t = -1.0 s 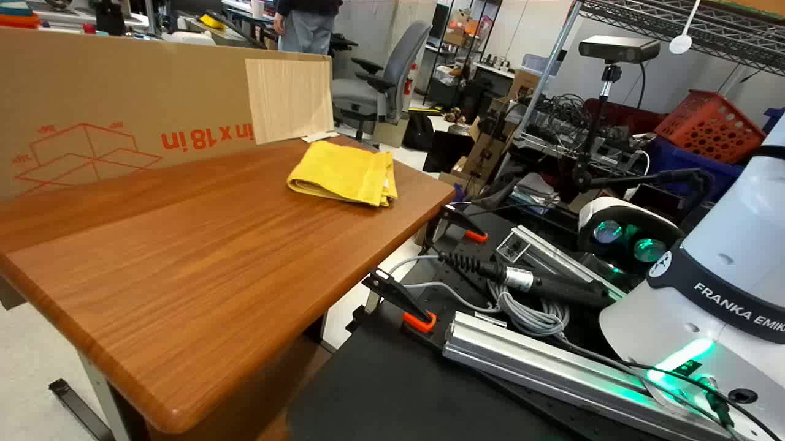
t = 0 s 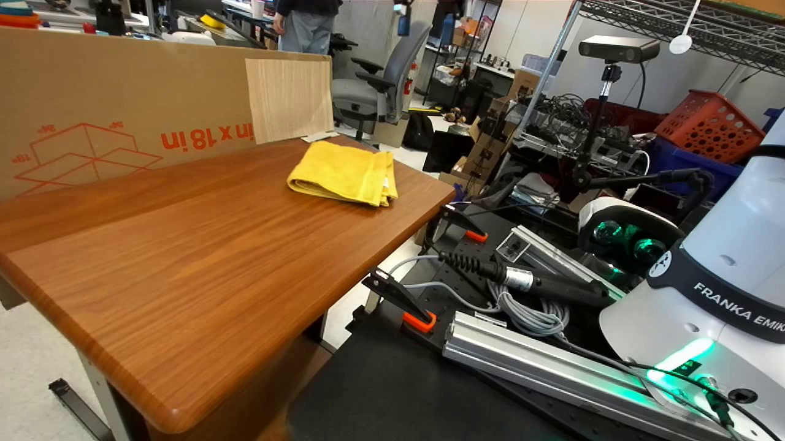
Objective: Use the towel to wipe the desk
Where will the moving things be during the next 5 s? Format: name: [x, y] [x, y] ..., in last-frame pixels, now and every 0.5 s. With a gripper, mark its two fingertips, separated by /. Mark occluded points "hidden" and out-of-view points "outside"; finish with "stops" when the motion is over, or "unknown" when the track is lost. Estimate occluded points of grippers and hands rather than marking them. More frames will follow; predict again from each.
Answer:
yellow folded towel: [345, 174] [345, 174] [345, 174] [345, 174] [344, 172] [367, 165] [379, 163] [371, 179] [359, 214] [348, 226] [336, 238]
gripper: [444, 46]/[404, 39] [431, 62]/[389, 59] [398, 80]/[354, 67] [363, 142]/[321, 129] [344, 169]/[302, 159] [368, 164]/[331, 153] [382, 166]/[346, 156] [364, 183]/[326, 184] [342, 211]/[305, 229] [317, 235]/[275, 265] [318, 226]/[273, 245]

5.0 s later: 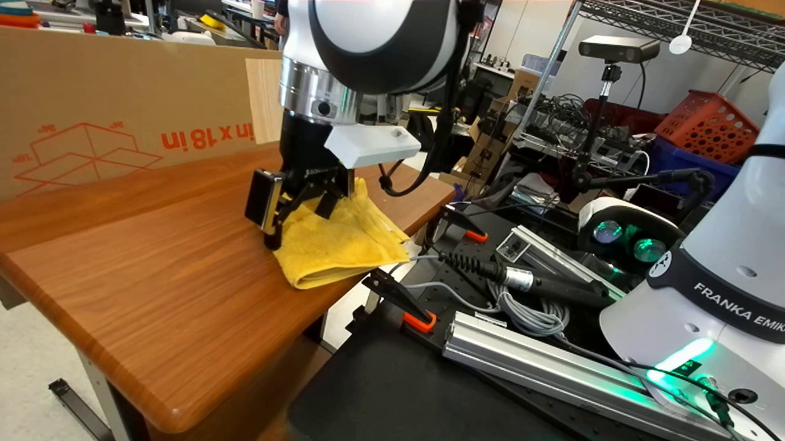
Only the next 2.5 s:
yellow folded towel: [336, 238] [252, 218] [182, 243] [136, 215] [196, 192] [284, 171]
gripper: [318, 226]/[273, 245] [255, 211]/[194, 209] [182, 233]/[97, 234] [134, 205]/[39, 193] [214, 178]/[152, 159] [299, 166]/[257, 142]

